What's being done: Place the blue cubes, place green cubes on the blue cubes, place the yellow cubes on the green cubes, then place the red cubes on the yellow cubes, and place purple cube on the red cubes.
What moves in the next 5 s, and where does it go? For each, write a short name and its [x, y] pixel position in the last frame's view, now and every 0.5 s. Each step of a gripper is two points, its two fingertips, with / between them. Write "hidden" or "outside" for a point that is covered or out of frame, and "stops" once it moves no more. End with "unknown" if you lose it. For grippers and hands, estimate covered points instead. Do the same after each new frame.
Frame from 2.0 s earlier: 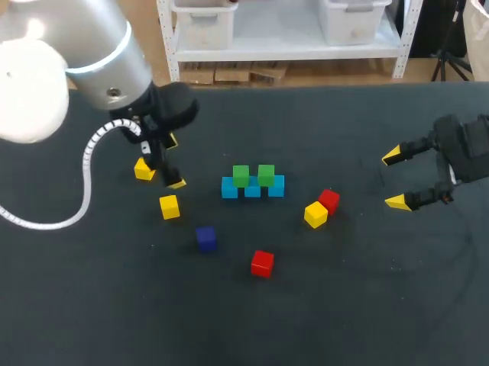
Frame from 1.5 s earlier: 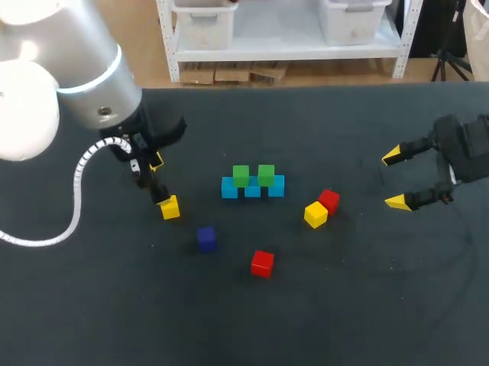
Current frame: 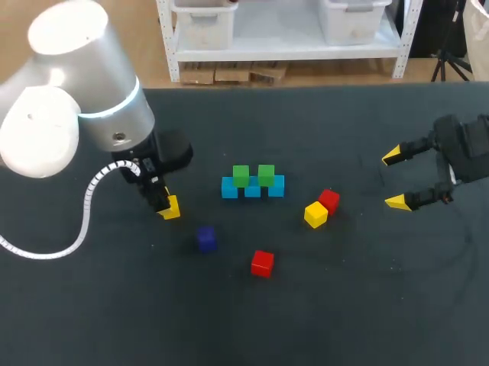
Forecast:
yellow cube: [170, 207] [178, 191] [197, 165] [223, 160] [245, 157] [251, 162] stops
robot's left gripper: [164, 199]/[166, 211] [172, 183]/[173, 195] [193, 155]/[192, 168] [219, 150]/[218, 163] [242, 147]/[241, 159] [248, 152]/[248, 163] [250, 153]/[250, 165] stops

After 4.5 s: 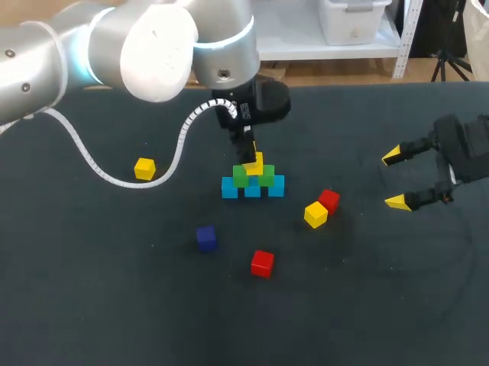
robot's left gripper: [251, 154]/[251, 165] [250, 155]/[250, 166] [250, 155]/[250, 166] [249, 155]/[250, 166] [249, 154]/[250, 167] [249, 144]/[250, 171] [228, 123]/[233, 157] [186, 138]/[187, 174] [144, 145]/[137, 180] [142, 143]/[129, 176] [147, 146]/[134, 178]

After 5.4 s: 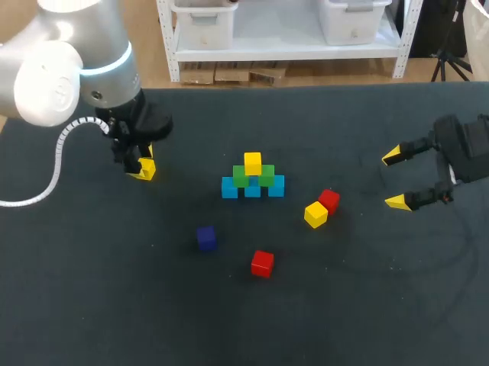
yellow cube: [145, 169] [147, 167] [170, 156] [199, 149] [219, 151] [231, 161] [233, 162] stops
robot's left gripper: [148, 157]/[140, 175] [146, 159]/[142, 170] [163, 143]/[162, 154] [198, 140]/[198, 152] [217, 143]/[218, 154] [228, 152]/[229, 163] [232, 155]/[233, 166] stops

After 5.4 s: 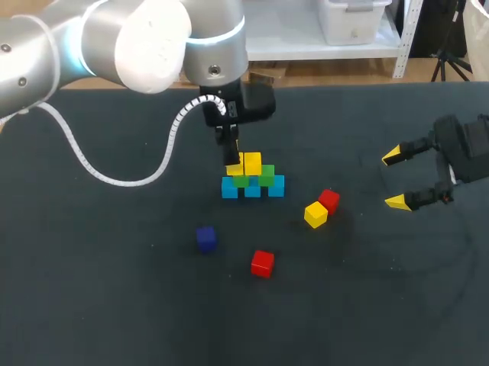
robot's left gripper: [233, 153]/[234, 168] [233, 136]/[234, 161] [210, 153]/[211, 160] [216, 164]/[216, 164] [220, 164]/[220, 164] [222, 163]/[222, 163] [217, 155]/[217, 155] [193, 131]/[196, 150] [156, 127]/[160, 161] [145, 132]/[149, 167] [144, 132]/[148, 167]
robot's right gripper: [388, 201]/[385, 163] [388, 201]/[385, 163] [388, 201]/[385, 163] [388, 201]/[385, 163] [388, 201]/[385, 163] [388, 201]/[385, 163] [388, 201]/[385, 163] [388, 201]/[385, 163] [388, 201]/[385, 163] [388, 201]/[385, 163] [379, 197]/[368, 153]

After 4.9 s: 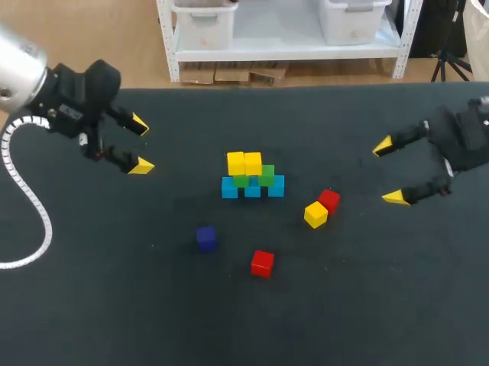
yellow cube: [316, 215] [316, 215] [316, 215] [316, 215] [316, 215] [315, 209] [314, 200] [312, 188] [308, 168] [291, 163] [275, 160]
robot's right gripper: [385, 197]/[377, 155] [360, 213]/[332, 171] [345, 224]/[304, 194] [327, 229]/[292, 199] [332, 228]/[302, 199] [324, 217]/[311, 205] [321, 216]/[310, 205] [319, 186]/[312, 174] [314, 171]/[311, 157] [298, 166]/[296, 152] [279, 164]/[277, 150]

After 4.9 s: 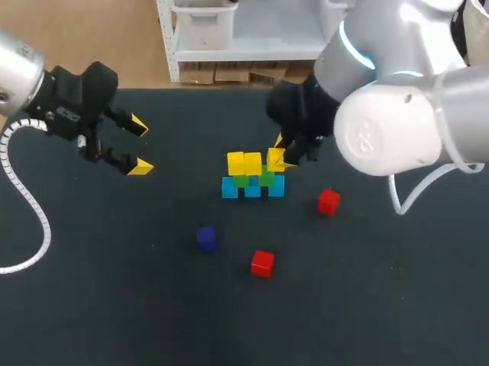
robot's right gripper: [282, 164]/[281, 150] [278, 163]/[276, 150] [276, 166]/[275, 153] [275, 166]/[274, 153] [276, 167]/[274, 154] [275, 166]/[273, 153] [274, 169]/[272, 153] [277, 175]/[273, 139] [317, 176]/[314, 138] [341, 202]/[344, 163] [343, 213]/[353, 176]

